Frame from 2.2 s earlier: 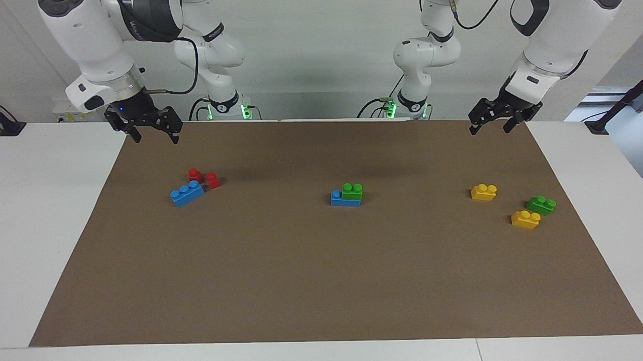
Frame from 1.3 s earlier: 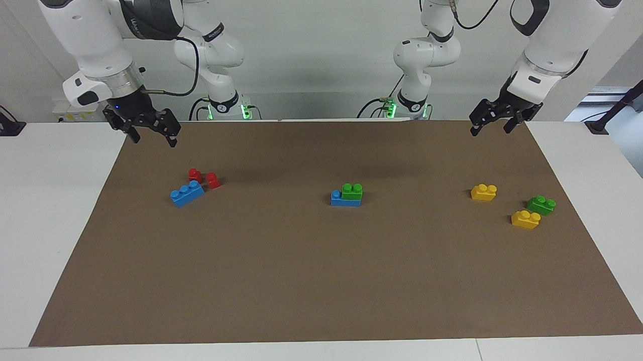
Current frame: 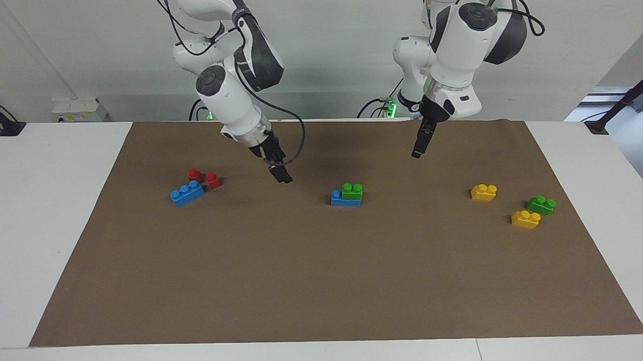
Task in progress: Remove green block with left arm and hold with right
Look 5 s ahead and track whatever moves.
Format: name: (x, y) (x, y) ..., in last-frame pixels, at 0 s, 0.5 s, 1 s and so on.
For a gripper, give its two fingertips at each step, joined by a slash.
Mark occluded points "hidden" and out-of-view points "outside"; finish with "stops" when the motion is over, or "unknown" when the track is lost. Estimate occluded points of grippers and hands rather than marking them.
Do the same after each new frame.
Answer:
green block: (352, 192) (352, 192) (352, 192) (352, 192) (352, 192) (352, 192) (352, 192) (352, 192) (353, 190) (355, 188) (386, 175)
long blue block: (346, 200) (346, 200) (346, 200) (346, 200) (346, 200) (346, 200) (346, 200) (346, 200) (346, 200) (347, 200) (326, 202)
robot's left gripper: (418, 156)/(424, 135) (393, 163)/(391, 141) (374, 181)/(368, 159) (369, 193)/(361, 171) (368, 197)/(360, 176) (366, 200)/(357, 178) (363, 200)/(355, 179) (360, 201)/(352, 180) (356, 198)/(354, 190) (360, 194)/(358, 186) (391, 179)/(388, 171)
robot's right gripper: (282, 159)/(288, 181) (310, 172)/(312, 195) (329, 180)/(329, 202) (332, 186)/(333, 207) (336, 188)/(336, 208) (337, 193)/(337, 206) (337, 196)/(337, 204) (337, 196)/(337, 204) (337, 196)/(337, 204) (338, 197)/(338, 205) (331, 199)/(331, 207)

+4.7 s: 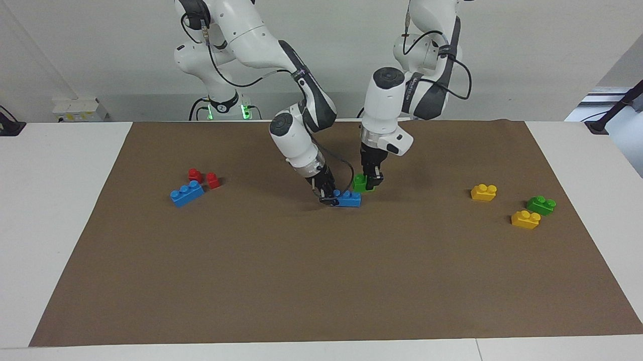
green block: (363, 183) (396, 172) (441, 172) (472, 184) (482, 206) (480, 226) stops
long blue block: (347, 200) (317, 203) (250, 212) (213, 218) (207, 219) (200, 219) stops
robot's left gripper: (369, 190)/(366, 182) (403, 177)/(400, 169) (448, 180)/(447, 171) (483, 188)/(483, 180) (489, 215)/(489, 207) (485, 234)/(486, 225) (485, 239)/(486, 230) (487, 242)/(489, 224) (494, 241)/(501, 221) (497, 209)/(514, 192) (501, 171)/(528, 160)
robot's right gripper: (337, 197)/(337, 205) (315, 200)/(316, 209) (228, 214)/(228, 223) (201, 219)/(200, 228) (200, 218)/(199, 227) (192, 217)/(191, 226) (192, 210)/(188, 234) (195, 187)/(196, 210) (185, 153)/(195, 171) (151, 137)/(179, 143) (139, 139)/(174, 138)

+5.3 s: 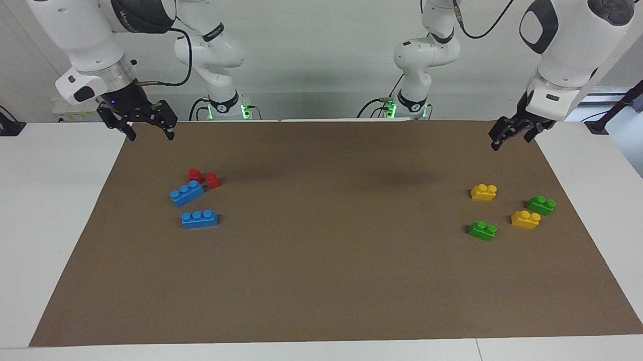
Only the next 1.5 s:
robot's left gripper: (497, 147)/(527, 140) (490, 129)/(522, 125) stops

